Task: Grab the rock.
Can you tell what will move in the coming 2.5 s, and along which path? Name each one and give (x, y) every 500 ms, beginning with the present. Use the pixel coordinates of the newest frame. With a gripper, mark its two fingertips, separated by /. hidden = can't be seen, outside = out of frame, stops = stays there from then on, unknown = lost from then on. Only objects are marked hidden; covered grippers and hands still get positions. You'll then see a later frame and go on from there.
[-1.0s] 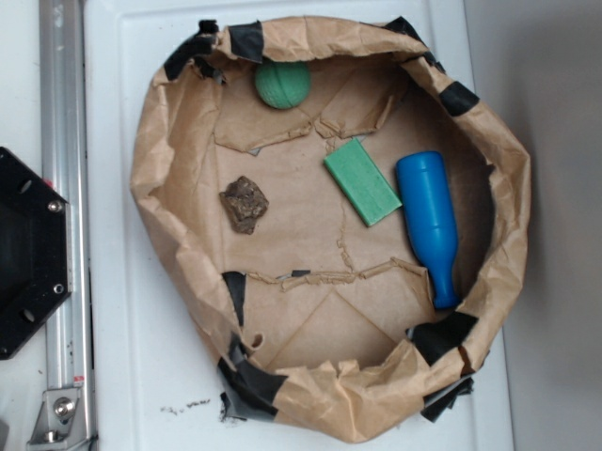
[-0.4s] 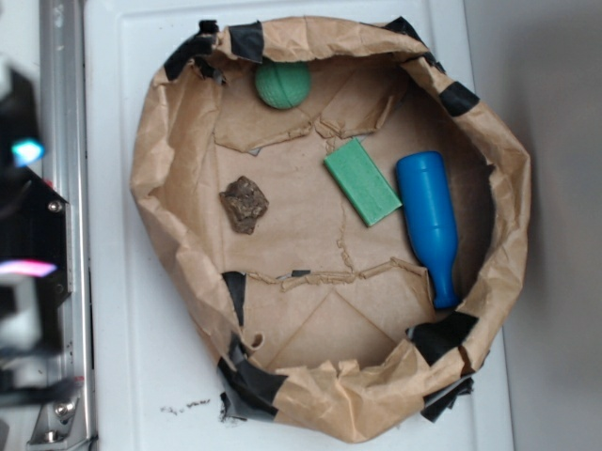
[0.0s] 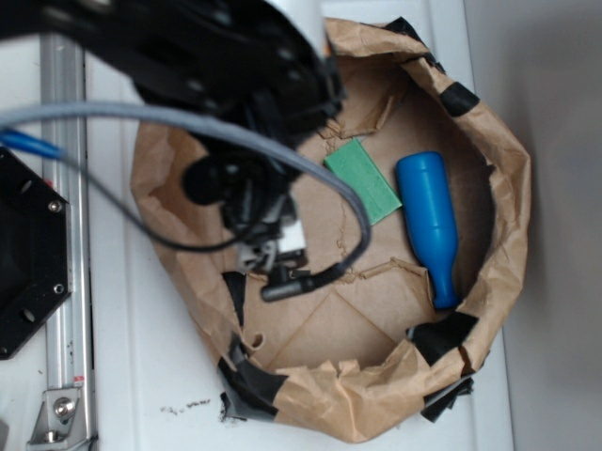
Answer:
robot's right gripper: (230, 114)/(254, 247) (268, 171)/(280, 263) (262, 185)/(272, 273) (257, 176)/(264, 249) (260, 183)/(265, 255) (311, 203)/(318, 300)

